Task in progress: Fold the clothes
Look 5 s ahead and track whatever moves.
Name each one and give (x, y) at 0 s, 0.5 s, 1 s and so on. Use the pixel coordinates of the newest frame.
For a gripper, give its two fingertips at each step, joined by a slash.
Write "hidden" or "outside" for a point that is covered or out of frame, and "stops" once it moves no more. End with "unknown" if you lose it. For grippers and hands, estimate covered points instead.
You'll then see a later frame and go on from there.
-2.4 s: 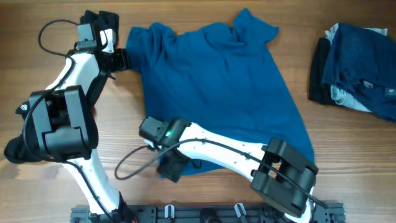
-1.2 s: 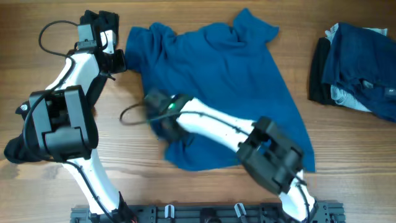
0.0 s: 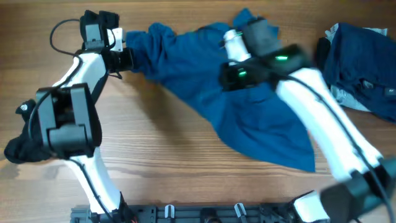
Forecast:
blue t-shirt: (235, 84) (213, 75) (192, 67) (196, 48) (185, 25) (178, 16) (179, 17) (180, 15) (201, 18) (219, 32) (213, 68)
robot's left gripper: (132, 59)/(132, 59) (93, 7)/(93, 7) (66, 14)/(67, 14) outside outside outside outside outside outside outside (104, 69)/(104, 69)
robot's right gripper: (221, 80)/(221, 80) (279, 62)/(279, 62) (318, 25)/(318, 25) outside outside outside outside outside outside outside (311, 41)/(311, 41)

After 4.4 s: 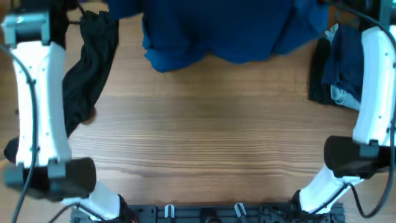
blue t-shirt: (220, 25) (214, 60) (208, 96) (209, 72) (207, 27) (201, 33) (196, 66) (194, 79) (194, 79) (194, 80) (194, 83)
robot's left gripper: outside (102, 56)/(102, 56) (95, 95)/(95, 95) (101, 35)/(101, 35) outside (96, 0)/(96, 0) (102, 52)/(102, 52) (118, 73)/(118, 73) (115, 71)/(115, 71) (113, 69)/(114, 69) (114, 82)/(114, 82)
robot's right gripper: outside (308, 41)/(308, 41) (306, 102)/(307, 102) (303, 47)/(303, 47) outside (311, 2)/(311, 2) (300, 71)/(300, 71) (261, 105)/(266, 106) (236, 136)/(249, 138) (237, 131)/(249, 133) (254, 133)/(254, 133)

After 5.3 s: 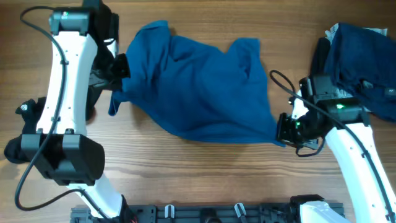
blue t-shirt: (198, 87) (199, 93) (205, 99) (207, 94) (209, 92) (209, 87) (208, 89) (206, 96) (207, 101) (208, 106) (209, 110)
robot's left gripper: (121, 90)/(121, 90) (124, 126)/(124, 126) (113, 140)/(113, 140) (120, 104)/(120, 104) (128, 93)/(128, 93) (128, 95)/(128, 95) (92, 79)/(92, 79) (106, 117)/(106, 117) (124, 143)/(124, 143) (129, 147)/(130, 146) (120, 151)/(135, 143)
robot's right gripper: (280, 139)/(280, 139) (289, 133)/(289, 133) (314, 132)/(315, 132) (319, 117)/(319, 117) (312, 114)/(312, 114) (305, 101)/(306, 101) (315, 96)/(316, 96) (314, 123)/(314, 123) (306, 140)/(306, 141) (297, 153)/(298, 154) (292, 135)/(310, 155)

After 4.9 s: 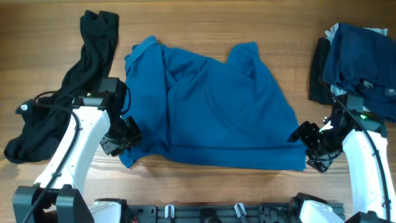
blue t-shirt: (209, 110) (209, 110) (208, 110) (208, 110) (208, 110) (207, 111) (203, 111) (199, 111) stops
robot's left gripper: (123, 151)/(135, 144) (110, 123)/(138, 109) (120, 50)/(149, 47) (124, 57)/(145, 58) (126, 61)/(126, 61) (115, 107)/(115, 107) (82, 98)/(82, 98) (77, 93)/(104, 79) (118, 34)/(141, 31) (133, 52)/(153, 54) (149, 55)/(149, 55)
robot's right gripper: (290, 141)/(307, 161) (287, 108)/(308, 121) (264, 73)/(286, 74) (263, 76)/(285, 77) (263, 76)/(285, 77) (263, 76)/(285, 77) (263, 77)/(285, 78) (263, 78)/(285, 79) (263, 81)/(285, 82) stops

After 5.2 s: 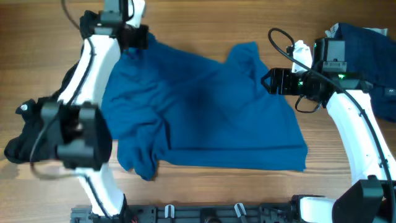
blue t-shirt: (198, 109) (200, 114) (202, 115) (202, 115) (199, 110) (197, 105) (197, 106) (197, 106) (197, 103) (198, 94) (198, 92)
robot's left gripper: (140, 36)/(140, 36) (153, 92)/(154, 92) (147, 73)/(161, 75) (141, 82)/(152, 82) (146, 54)/(146, 54) (138, 17)/(138, 17) (148, 23)/(148, 23) (148, 30)/(148, 30) (147, 30)/(147, 30) (138, 14)/(138, 14) outside
robot's right gripper: (263, 81)/(284, 82) (263, 80)/(285, 81) (263, 79)/(285, 80) (263, 79)/(285, 80) (263, 80)/(285, 80) (264, 72)/(286, 72) (255, 56)/(272, 58) (243, 46)/(256, 46) (257, 38)/(258, 38) (269, 15)/(269, 15) (292, 18)/(293, 18)

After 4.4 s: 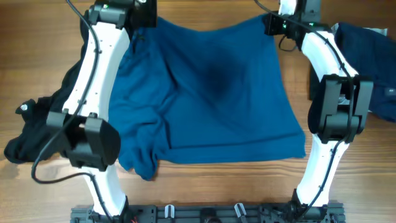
robot's left gripper: (142, 11)/(142, 11) outside outside (114, 58)/(146, 54) (103, 91)/(137, 74) (120, 157)/(144, 134) (139, 173)/(145, 166) (138, 167)/(138, 167) (138, 163)/(138, 163) (137, 161)/(137, 161) (137, 159)/(137, 159)
robot's right gripper: (264, 18)/(264, 18) (290, 18)/(290, 18) (285, 19)/(311, 21) (286, 41)/(313, 52) (294, 92)/(325, 110) (280, 128)/(307, 148) (279, 133)/(305, 152) (278, 144)/(298, 162) (288, 136)/(298, 149) (283, 139)/(293, 153) (280, 136)/(296, 152)

